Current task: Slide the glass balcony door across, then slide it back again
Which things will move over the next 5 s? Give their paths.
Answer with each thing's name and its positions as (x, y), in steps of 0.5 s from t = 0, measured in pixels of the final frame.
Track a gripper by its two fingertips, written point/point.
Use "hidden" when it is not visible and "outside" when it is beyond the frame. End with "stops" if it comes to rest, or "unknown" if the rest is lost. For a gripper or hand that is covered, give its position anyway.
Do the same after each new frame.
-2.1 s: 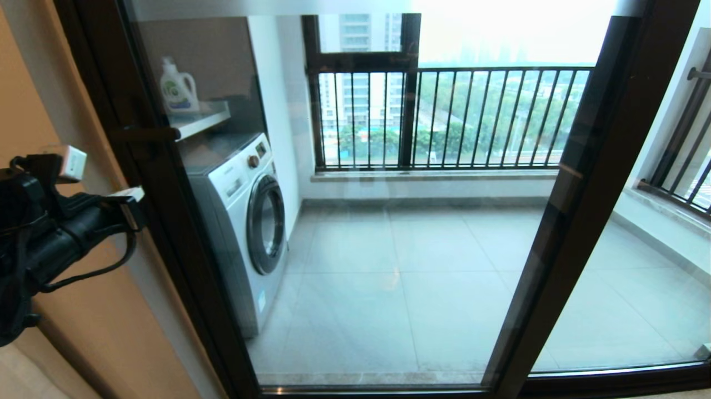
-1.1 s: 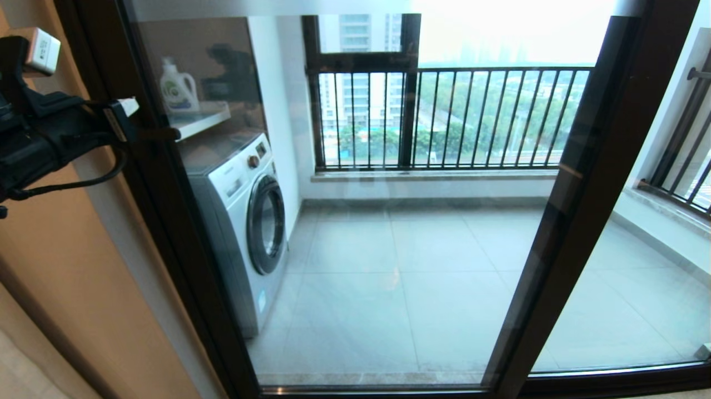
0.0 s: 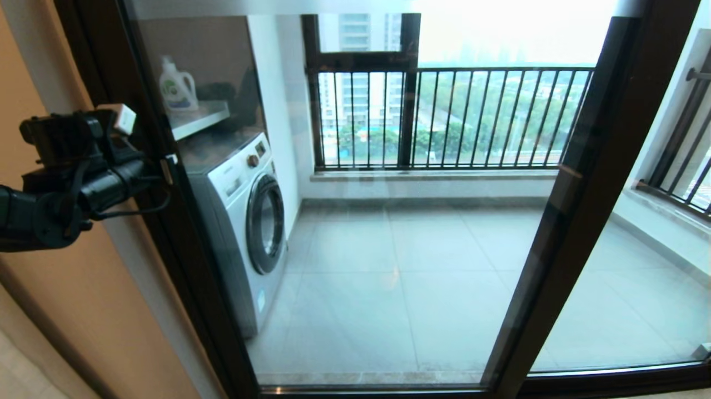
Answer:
left gripper: (176, 157)/(174, 163) (166, 166)/(165, 172) (157, 175)/(156, 181) (148, 180)/(147, 186) (141, 182)/(140, 188) (128, 177)/(127, 183) (116, 161)/(115, 167) (118, 144)/(118, 151) (128, 142)/(128, 148) (132, 141)/(132, 147) (133, 141)/(133, 147)

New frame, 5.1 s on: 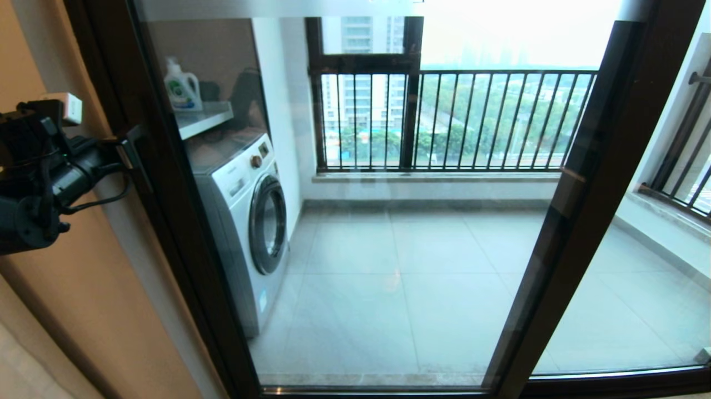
dark-framed sliding glass door: (392, 187) (407, 187) (438, 187) (463, 189) (475, 190) (481, 190) (488, 191) (497, 191) (514, 193) (530, 194) (536, 195)
left gripper: (133, 141)/(133, 147) (152, 140)/(152, 146) (193, 141)/(193, 147) (197, 139)/(197, 146) (215, 137)/(215, 144) (243, 134)/(243, 141) (271, 132)/(271, 139) (286, 131)/(286, 138) (318, 133)/(318, 139) (334, 136)/(334, 143) (307, 142)/(307, 149)

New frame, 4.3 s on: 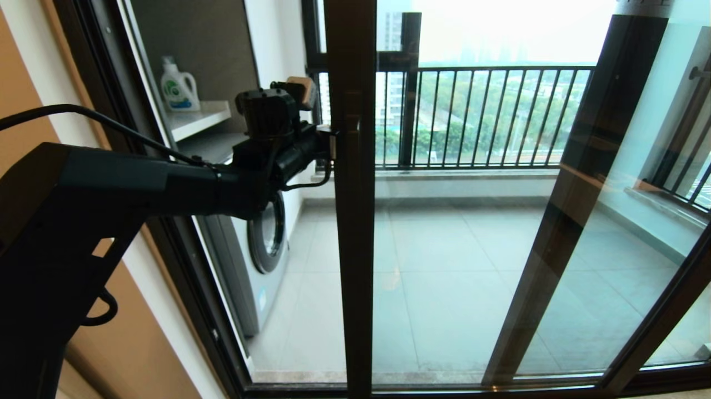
dark-framed sliding glass door: (528, 194) (534, 195) (541, 195) (547, 196) stops
left gripper: (343, 134)/(343, 141) (316, 140)/(316, 147) (289, 145)/(289, 153) (264, 151)/(264, 158) outside outside outside outside outside outside outside

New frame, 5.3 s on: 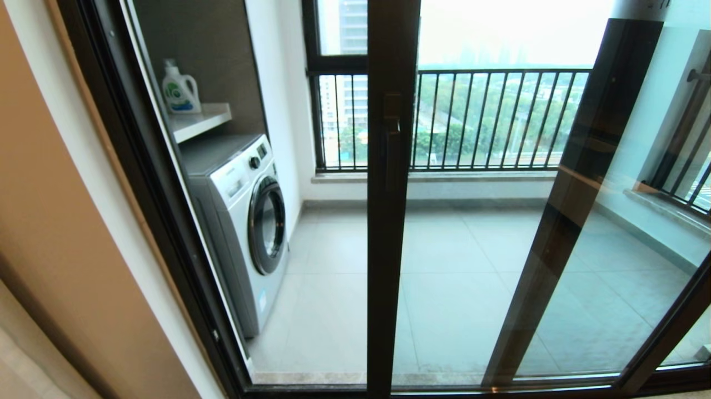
right gripper: outside outside outside (505, 148)/(504, 154) (435, 137)/(435, 144) (383, 132)/(383, 139) (365, 131)/(365, 137) (364, 130)/(364, 136) (368, 130)/(368, 136) (373, 126)/(373, 132) (385, 117)/(385, 123)

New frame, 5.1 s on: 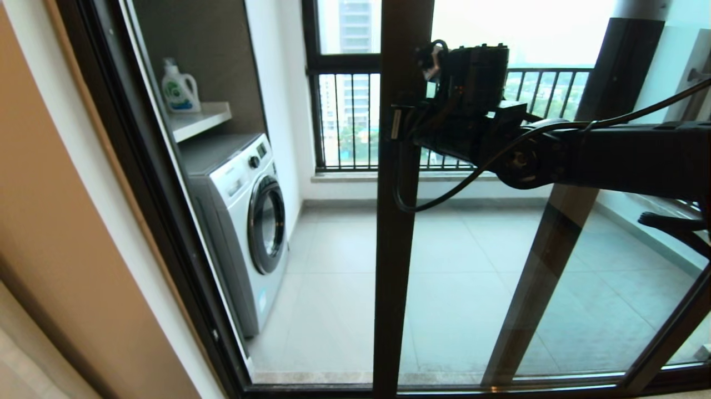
right gripper: (387, 115)/(387, 122) (374, 127)/(374, 133) (362, 138)/(362, 144) (369, 136)/(369, 143) (376, 137)/(376, 144) (381, 137)/(381, 144) (383, 136)/(383, 143) (383, 135)/(383, 142) (384, 136)/(384, 142) (385, 138)/(385, 145) (385, 141)/(385, 148)

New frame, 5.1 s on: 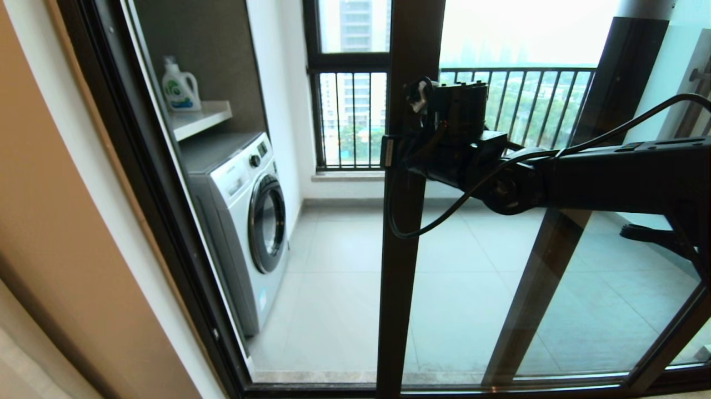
dark-framed sliding glass door: (560, 196) (561, 196) (564, 196) (573, 198) (584, 199) (594, 200) (604, 202) (613, 203) (619, 204) stops
right gripper: (386, 142)/(386, 149) (388, 140)/(388, 147) (394, 138)/(394, 145) (409, 138)/(409, 145) (433, 139)/(433, 145) (463, 135)/(463, 141) (493, 132)/(492, 137) (512, 130)/(511, 135) (519, 130)/(518, 135) (517, 130)/(516, 135) (503, 130)/(502, 136)

